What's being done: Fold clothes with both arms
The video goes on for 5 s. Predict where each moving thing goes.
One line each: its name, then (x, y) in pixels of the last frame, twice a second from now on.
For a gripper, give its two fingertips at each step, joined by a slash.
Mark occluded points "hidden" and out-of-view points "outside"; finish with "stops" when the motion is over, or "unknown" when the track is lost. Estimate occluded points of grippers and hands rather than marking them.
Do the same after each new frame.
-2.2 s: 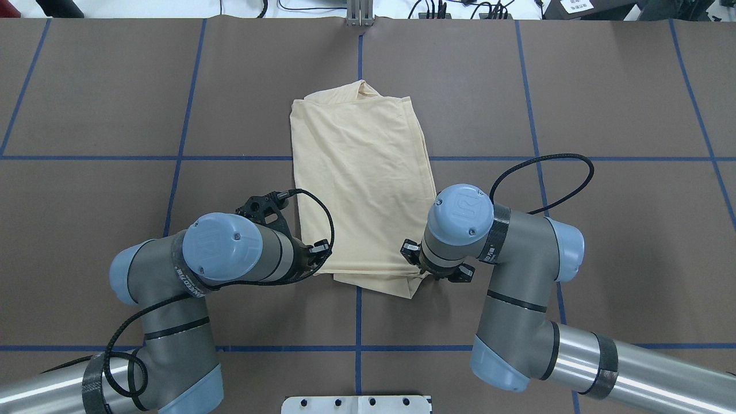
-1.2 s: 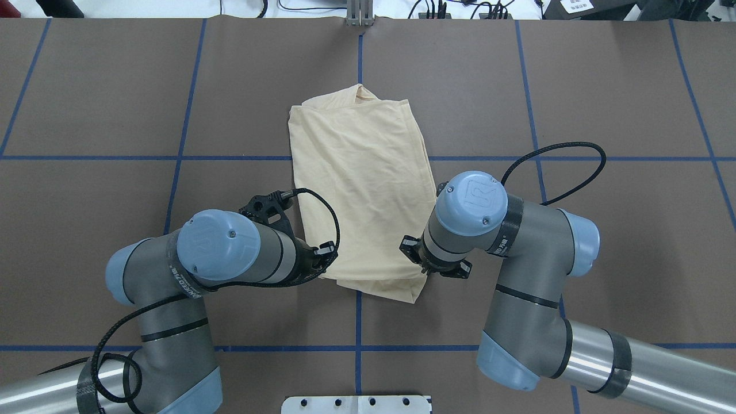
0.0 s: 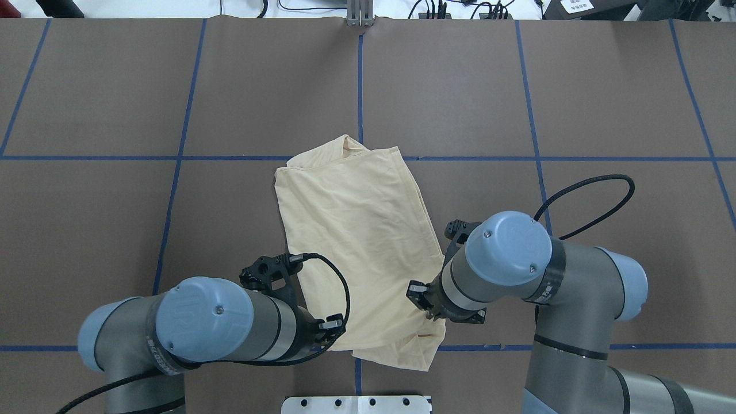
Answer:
cream shirt: (360, 250) (352, 229) (345, 208) (337, 187) (336, 182) (336, 176) stops
robot's left gripper: (328, 337)/(329, 337) (307, 283)/(307, 283) (303, 190)/(304, 190) (281, 146)/(281, 146) (285, 142)/(285, 142) (288, 135)/(288, 135) (281, 126)/(284, 125) (244, 106)/(281, 91) (216, 87)/(256, 74) (187, 72)/(229, 63) (186, 72)/(227, 63)
robot's right gripper: (431, 316)/(432, 316) (427, 245)/(428, 246) (407, 188)/(408, 188) (393, 153)/(394, 154) (386, 135)/(387, 135) (382, 129)/(383, 130) (380, 119)/(392, 126) (372, 99)/(408, 121) (322, 143)/(363, 160) (297, 214)/(341, 210) (310, 228)/(340, 214)

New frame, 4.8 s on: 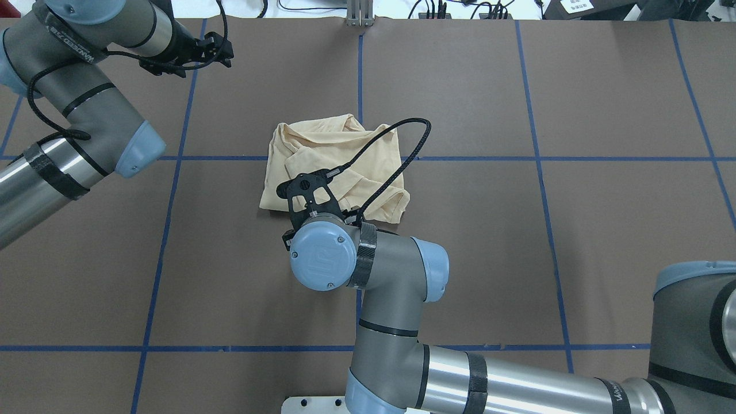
robot's right gripper: (307, 227)/(342, 215) (312, 226)/(338, 211) (312, 225)/(338, 210) (308, 229)/(332, 214) (309, 227)/(331, 213) (313, 221)/(321, 217) (314, 216)/(314, 216) (327, 170)/(327, 170) (366, 123)/(366, 122) (389, 112)/(391, 111) (374, 108)/(398, 102)

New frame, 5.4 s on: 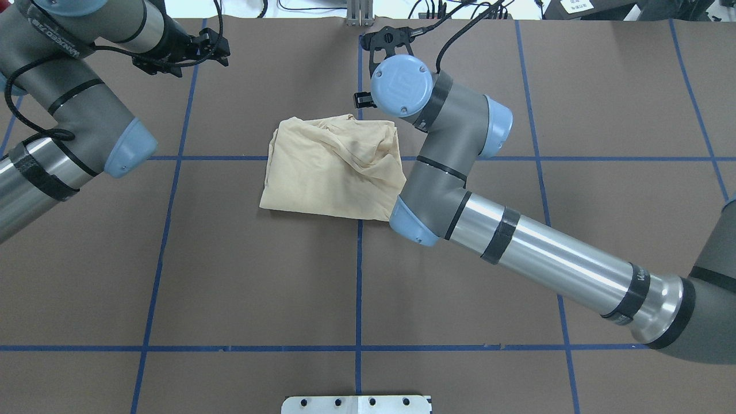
robot's left gripper: (181, 71)/(223, 62) (128, 51)/(173, 51) (46, 50)/(93, 60) outside/(12, 60) outside outside outside outside outside outside outside
robot's right gripper: (375, 100)/(416, 93) (463, 99)/(507, 95) (594, 96)/(639, 93) outside outside outside outside outside outside outside outside

